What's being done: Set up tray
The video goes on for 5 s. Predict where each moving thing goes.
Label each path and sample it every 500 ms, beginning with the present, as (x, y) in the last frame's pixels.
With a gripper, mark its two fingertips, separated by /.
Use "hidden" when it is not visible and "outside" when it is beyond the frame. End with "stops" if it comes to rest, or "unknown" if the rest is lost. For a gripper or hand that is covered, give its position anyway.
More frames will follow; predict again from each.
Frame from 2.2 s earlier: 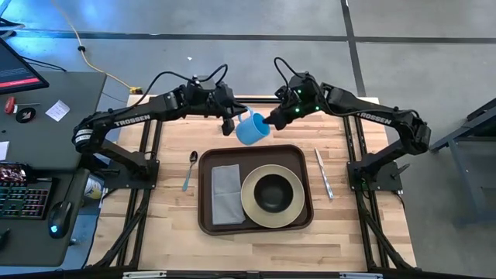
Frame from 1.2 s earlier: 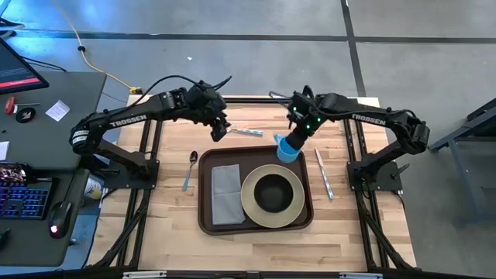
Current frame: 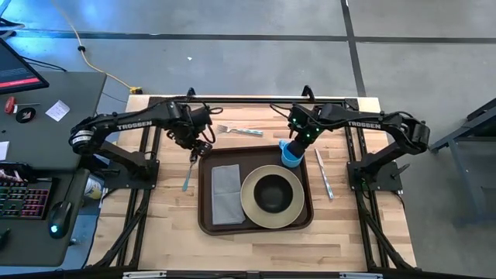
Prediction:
robot's left gripper: (191, 149)/(199, 154) (194, 152)/(202, 157) (193, 151)/(201, 156) (194, 151)/(202, 156) (194, 152)/(202, 157) (193, 155)/(200, 159) (207, 142)/(212, 150) (208, 147)/(213, 155) (209, 142)/(213, 150) (209, 138)/(214, 146) (205, 133)/(210, 142)

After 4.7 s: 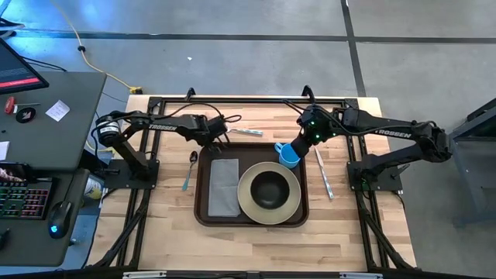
blue-handled spoon: (190, 170) (190, 170) (190, 170) (190, 170) (189, 170) (188, 170) (187, 169) (195, 168) (203, 167) (209, 174) (216, 184)
robot's left gripper: (208, 138)/(213, 146) (197, 136)/(204, 143) (183, 153)/(186, 154) (184, 163)/(189, 165) (187, 167)/(193, 169) (185, 166)/(189, 167) (186, 166)/(186, 167) (195, 161)/(195, 161) (208, 152)/(208, 152) (210, 168)/(210, 168) (219, 180)/(219, 180)
robot's right gripper: (294, 143)/(296, 142) (294, 142)/(296, 141) (293, 141)/(295, 139) (293, 140)/(295, 138) (293, 139)/(295, 136) (293, 139)/(295, 136) (294, 138)/(295, 136) (293, 136)/(295, 134) (287, 134)/(289, 132) (293, 136)/(294, 133) (307, 131)/(309, 128)

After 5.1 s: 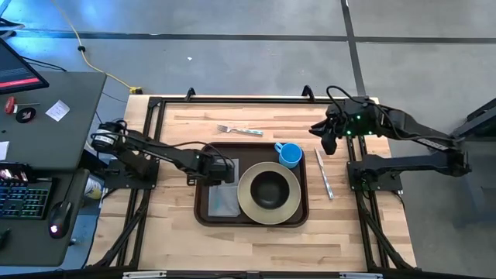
blue-handled spoon: (217, 186) (226, 187) (229, 188) (232, 189) stops
robot's left gripper: (217, 182)/(218, 182) (226, 181)/(226, 180) (231, 183)/(232, 183) (232, 183)/(233, 182) (232, 184)/(233, 184) (231, 185)/(233, 185) (229, 187)/(237, 186) (230, 180)/(238, 181) (229, 136)/(234, 139) (222, 111)/(224, 114) (228, 120)/(229, 125)

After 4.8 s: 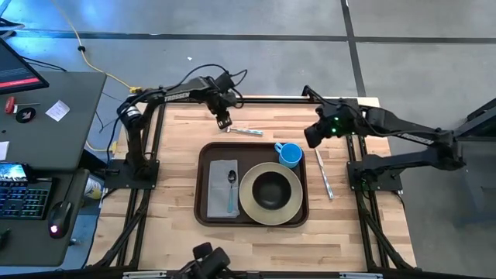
fork with patterned handle: (239, 130) (239, 130) (239, 130) (238, 130) (236, 130) (241, 131) (232, 155) (226, 173) (221, 190) stops
robot's left gripper: (226, 115)/(227, 120) (233, 127)/(233, 133) (235, 128)/(236, 134) (236, 130)/(236, 131) (230, 127)/(230, 127) (238, 128)/(237, 129) (225, 149)/(225, 149) (212, 169)/(211, 169) (219, 177)/(218, 178) (220, 181)/(218, 182) (221, 177)/(217, 179)
robot's right gripper: (305, 131)/(308, 129) (300, 134)/(303, 133) (300, 135)/(302, 134) (299, 139)/(301, 138) (299, 138)/(301, 137) (288, 126)/(290, 125) (282, 132)/(283, 131) (284, 137)/(284, 135) (289, 144)/(289, 143) (293, 145)/(294, 144) (293, 145)/(294, 144)

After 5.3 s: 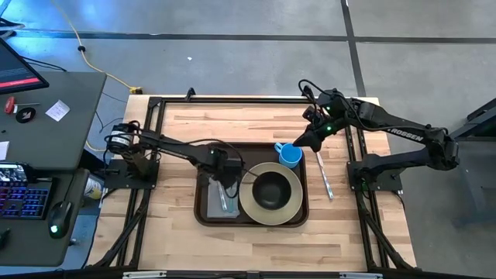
robot's left gripper: (226, 168)/(221, 172) (222, 166)/(227, 170) (217, 179)/(223, 179) (214, 182)/(220, 181) (213, 182)/(219, 181) (216, 182)/(222, 181) (216, 181)/(219, 180) (217, 181)/(219, 180) (222, 177)/(224, 177) stops

